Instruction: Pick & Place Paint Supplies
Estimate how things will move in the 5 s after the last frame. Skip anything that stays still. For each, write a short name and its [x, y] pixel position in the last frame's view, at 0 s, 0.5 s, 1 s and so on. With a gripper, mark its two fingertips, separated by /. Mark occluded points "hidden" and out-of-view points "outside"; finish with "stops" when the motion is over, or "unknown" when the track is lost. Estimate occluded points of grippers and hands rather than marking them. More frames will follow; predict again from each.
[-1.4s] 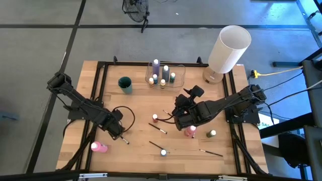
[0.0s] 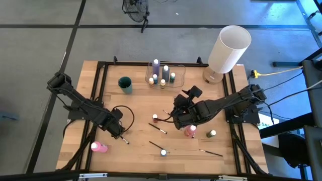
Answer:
robot's left gripper: [111, 123]/[115, 128] [113, 125]/[116, 129] [113, 125]/[116, 128] [113, 125]/[116, 128] [113, 124]/[116, 128] [113, 124]/[116, 128] [112, 122]/[114, 126] [113, 115]/[115, 118] [120, 108]/[122, 112] [133, 103]/[133, 108] [134, 104]/[135, 108]
robot's right gripper: [175, 98]/[182, 90] [175, 97]/[182, 89] [175, 96]/[182, 89] [174, 97]/[181, 89] [173, 97]/[180, 89] [173, 95]/[180, 87] [172, 95]/[179, 87] [171, 94]/[177, 86] [163, 119]/[162, 108] [153, 117]/[153, 106] [155, 116]/[155, 104]

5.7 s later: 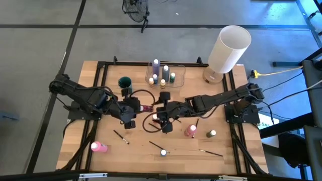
robot's left gripper: [141, 105]/[141, 110] [144, 105]/[144, 110] [144, 105]/[145, 110] [146, 106]/[146, 113] [145, 110]/[144, 119] [128, 96]/[128, 106] [136, 105]/[136, 114] [137, 102]/[137, 111] [138, 105]/[138, 114] [146, 106]/[145, 115] [146, 107]/[146, 116]
robot's right gripper: [152, 119]/[152, 104] [150, 115]/[150, 101] [150, 111]/[151, 104] [151, 110]/[151, 106] [152, 111]/[152, 106] [151, 105]/[152, 101] [147, 106]/[147, 101] [146, 108]/[146, 103] [143, 114]/[143, 110] stops

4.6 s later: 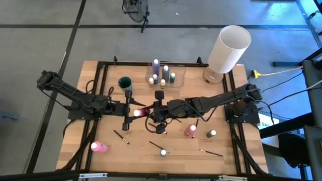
dark red paint bottle: [142, 112] [142, 111] [142, 107] [140, 103] [143, 103] [143, 104] [143, 104] [144, 105] [145, 104] [155, 100] [181, 89]
robot's left gripper: [147, 106]/[146, 115] [146, 107]/[146, 115] [146, 103]/[146, 108] [144, 101]/[145, 106] [147, 101]/[147, 105] [147, 101]/[148, 106] [147, 101]/[148, 106] [148, 101]/[148, 106] [147, 101]/[148, 106] [145, 94]/[147, 103] [139, 91]/[142, 100]
robot's right gripper: [142, 114]/[142, 109] [143, 113]/[143, 109] [145, 111]/[146, 103] [145, 113]/[146, 103] [140, 111]/[141, 101] [141, 108]/[142, 98] [140, 110]/[141, 100] [140, 109]/[140, 102] [140, 107]/[140, 102] [149, 101]/[150, 96] [175, 92]/[177, 87]

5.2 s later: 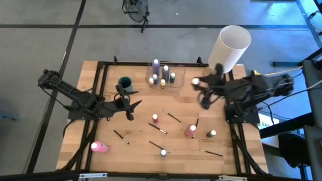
dark red paint bottle: [195, 83] [207, 85] [196, 86] [183, 83] [177, 80] [175, 80] [172, 81] [171, 81] stops
robot's left gripper: [139, 92]/[142, 100] [138, 92]/[141, 100] [138, 92]/[141, 100] [139, 94]/[142, 102] [139, 94]/[142, 102] [139, 94]/[142, 102] [139, 94]/[142, 102] [139, 95]/[142, 103] [140, 97]/[142, 105] [140, 97]/[142, 105] [140, 99]/[142, 108]
robot's right gripper: [191, 84]/[193, 79] [208, 81]/[211, 78] [196, 86]/[197, 82] [184, 79]/[186, 76] [175, 76]/[177, 73] [174, 77]/[175, 75] [170, 78]/[171, 76] [168, 78]/[170, 76] [169, 77]/[172, 75] [170, 78]/[173, 76] [168, 79]/[171, 77]

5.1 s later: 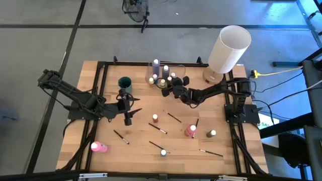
robot's right gripper: [168, 79]/[171, 77] [168, 80]/[171, 78] [168, 80]/[171, 79] [167, 80]/[172, 78] [166, 81]/[170, 78] [165, 79]/[170, 76] [168, 78]/[173, 75] [174, 84]/[180, 81] [188, 80]/[194, 76] [192, 93]/[196, 87] [196, 108]/[196, 102]

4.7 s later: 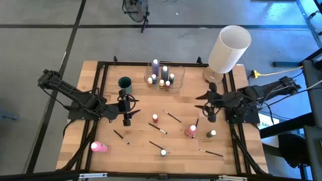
robot's left gripper: [140, 101]/[141, 110] [140, 101]/[141, 110] [139, 101]/[141, 110] [138, 118]/[136, 126] [132, 129]/[127, 136] [136, 131]/[132, 138] [131, 135]/[126, 142] [129, 138]/[124, 145] [130, 140]/[125, 147] [129, 141]/[125, 147] [128, 138]/[124, 144]

